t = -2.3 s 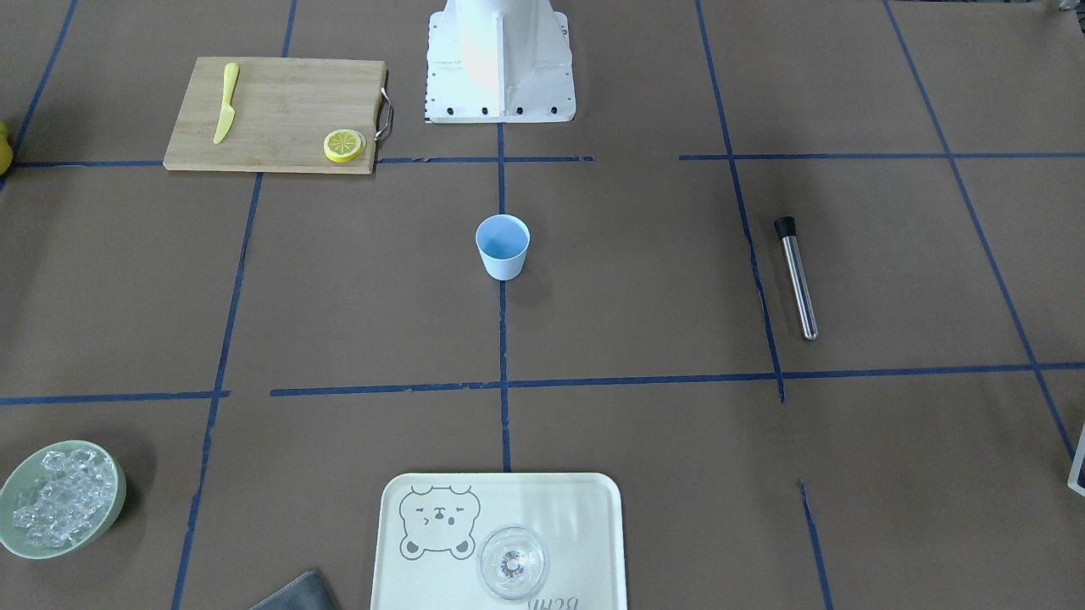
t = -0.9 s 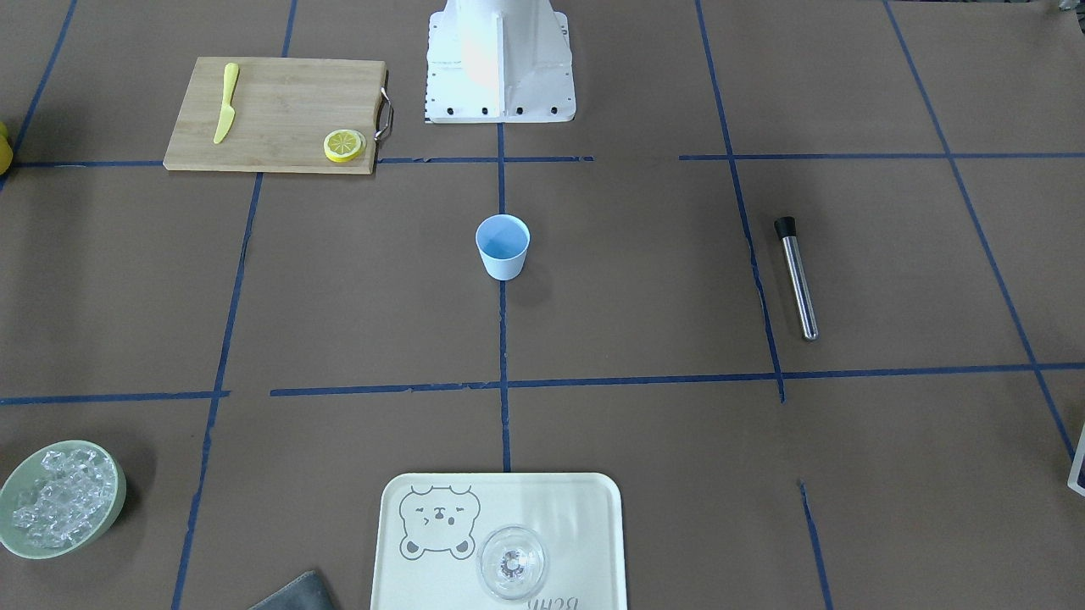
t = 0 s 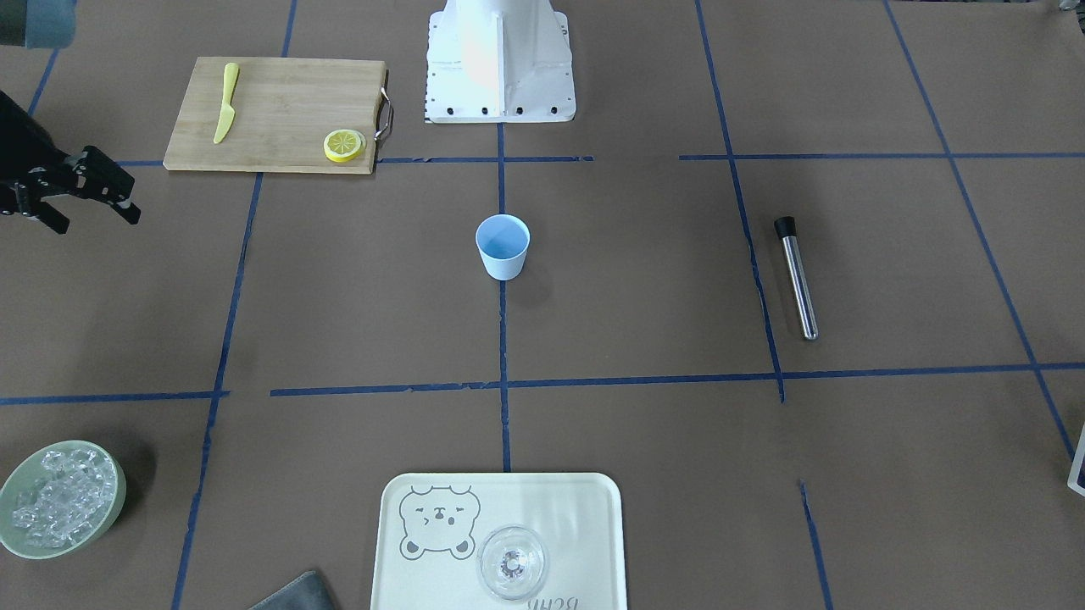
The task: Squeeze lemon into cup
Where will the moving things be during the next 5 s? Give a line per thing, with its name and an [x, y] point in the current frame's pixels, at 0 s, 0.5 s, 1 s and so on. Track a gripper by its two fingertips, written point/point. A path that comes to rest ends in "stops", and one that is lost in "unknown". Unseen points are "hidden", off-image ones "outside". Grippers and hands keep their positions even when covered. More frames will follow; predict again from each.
robot's left gripper: outside outside/[1055, 250] [1079, 275]/[1009, 255] [1011, 280]/[947, 262] [985, 281]/[923, 262] [976, 282]/[914, 263] stops
robot's right gripper: [134, 220]/[67, 230] [247, 191]/[186, 196] [314, 169]/[257, 172] [340, 153]/[285, 156] [361, 144]/[308, 145] [367, 147]/[315, 147] [366, 150]/[314, 149] [365, 149]/[316, 148] [358, 150]/[323, 149] [355, 143]/[327, 143] [345, 140]/[330, 140]

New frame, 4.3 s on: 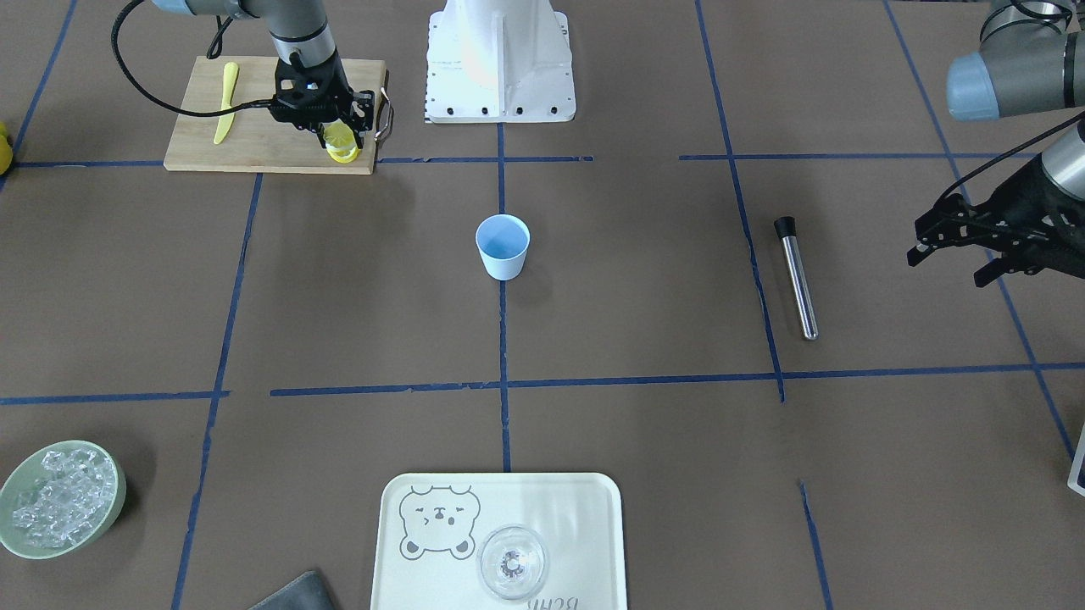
lemon slice: [339, 136] [334, 131] [333, 127] [341, 127] [360, 132] [406, 150] [439, 171] [462, 194] [485, 217] [496, 233] [502, 245]
lemon slice: [342, 144] [343, 144] [353, 147] [382, 158] [404, 166] stops
robot's right gripper: [358, 146]/[325, 145] [349, 143]/[332, 143] [342, 135]/[326, 135] [350, 134]/[331, 134] [369, 138]/[350, 139] [418, 150]/[398, 150] [462, 189]/[442, 189] [504, 224]/[484, 223] [507, 232]/[485, 231] [512, 233]/[479, 231] [519, 231]/[472, 229]

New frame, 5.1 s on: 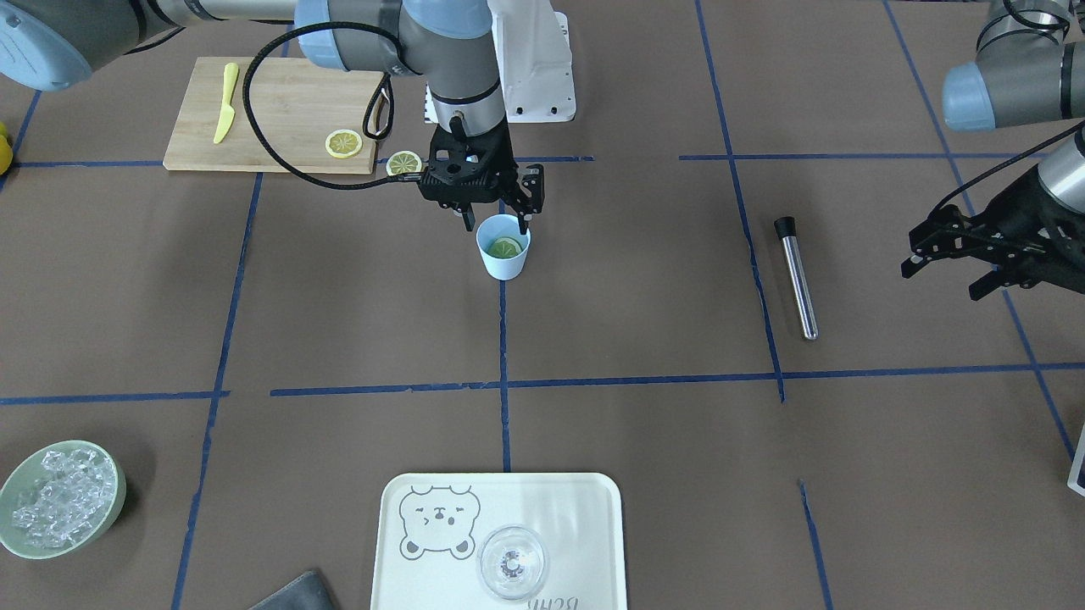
steel muddler with black tip: [797, 278] [797, 278] [797, 278] [797, 278] [797, 278] [797, 278] [797, 278] [809, 283] [825, 289] [829, 293] [761, 284]
robot's left gripper: [969, 294]/[906, 273] [953, 304]/[890, 287] [903, 305]/[841, 296] [860, 294]/[801, 292] [835, 294]/[779, 292] [830, 299]/[776, 297] [829, 300]/[779, 299] [810, 302]/[789, 301] [820, 303]/[803, 302] [860, 322]/[838, 320] [808, 317]/[783, 314]
robot's right gripper: [520, 230]/[471, 227] [498, 224]/[435, 221] [357, 259]/[282, 261] [151, 296]/[61, 309] [24, 296]/outside [4, 294]/outside outside outside outside outside outside

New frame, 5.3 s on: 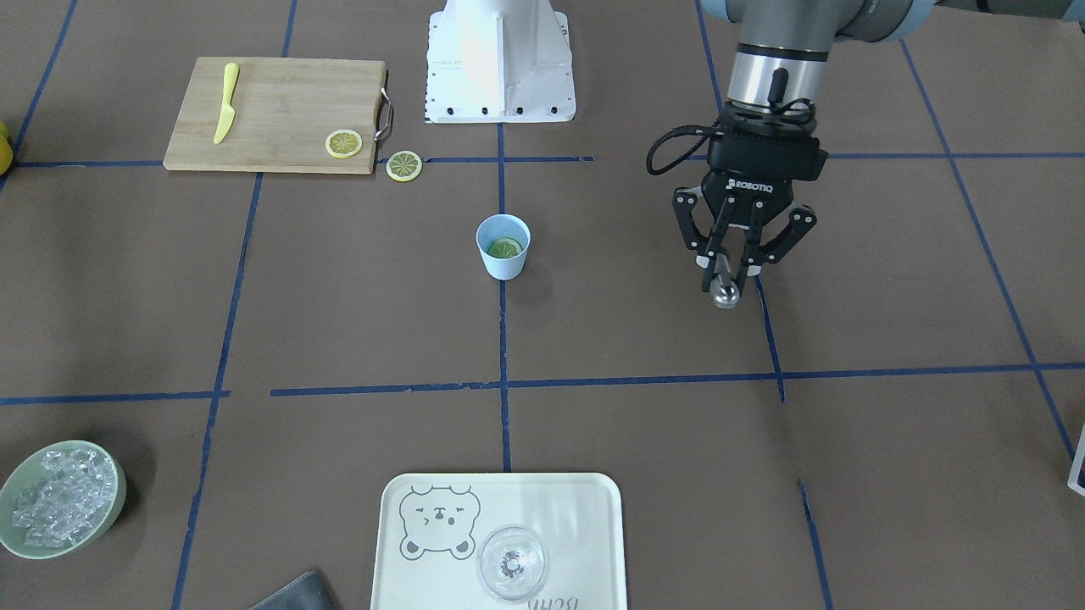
steel muddler with black tip: [722, 278] [666, 254] [609, 229] [559, 208] [542, 208] [529, 208] [522, 206] [515, 204] [511, 208] stops
robot's left gripper: [741, 297]/[715, 292] [654, 253]/[628, 246] [603, 222]/[578, 214] [580, 217]/[555, 208] [563, 220]/[539, 212] [541, 211]/[518, 201] [534, 215]/[512, 206] [524, 211]/[503, 202] [519, 209]/[499, 201] [520, 222]/[500, 214] [520, 229]/[501, 222]

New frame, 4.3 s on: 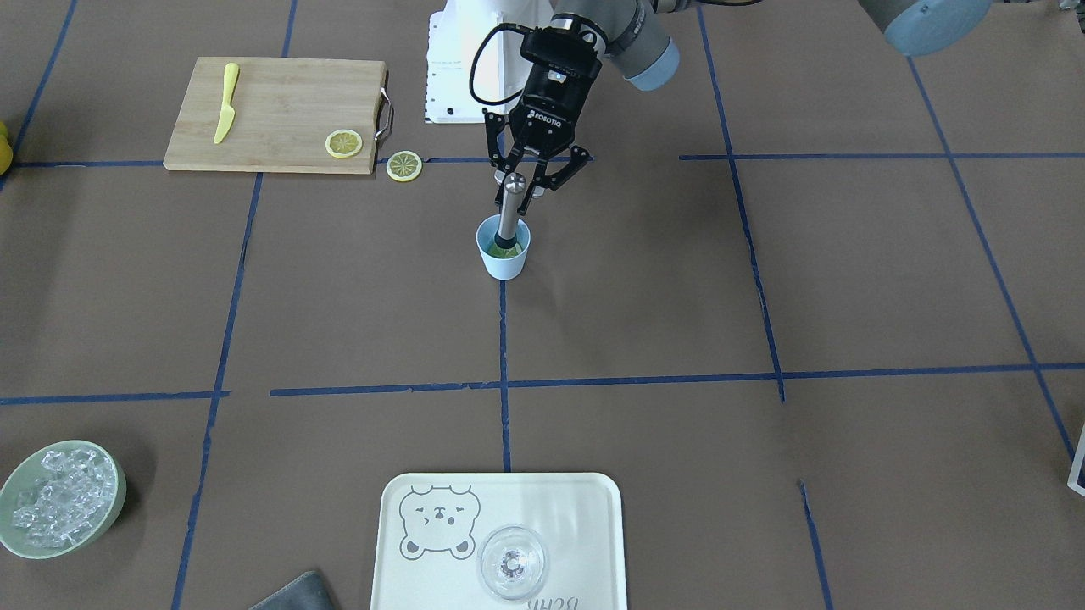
steel muddler with black tip: [510, 212] [507, 209] [504, 206] [503, 201] [511, 187] [544, 183] [610, 191] [666, 191] [718, 188] [771, 203] [825, 243]
robot's left gripper: [519, 215]/[499, 207] [521, 228]/[501, 220] [519, 228]/[500, 220] [508, 199]/[488, 190] [510, 164]/[488, 152] [551, 192]/[529, 179] [618, 198]/[596, 188] [660, 196]/[639, 187] [725, 198]/[705, 188] [787, 236]/[767, 231] [838, 270]/[819, 269]

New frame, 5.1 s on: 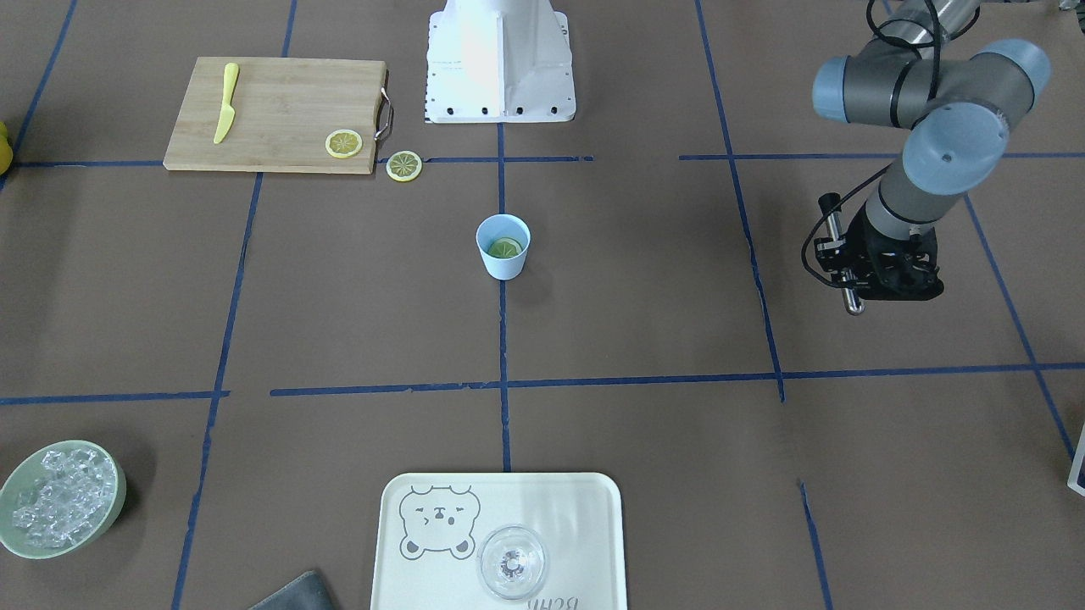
steel muddler with black tip: [841, 254] [855, 256] [869, 258] [883, 259] [893, 259] stops
robot's left gripper: [852, 276]/[834, 276] [878, 285]/[860, 286] [882, 286]/[864, 287] [893, 283]/[875, 283] [908, 282]/[890, 283] [919, 282]/[888, 283] [955, 285]/[893, 290] [1034, 306]/[964, 313] outside/[1079, 293] outside outside

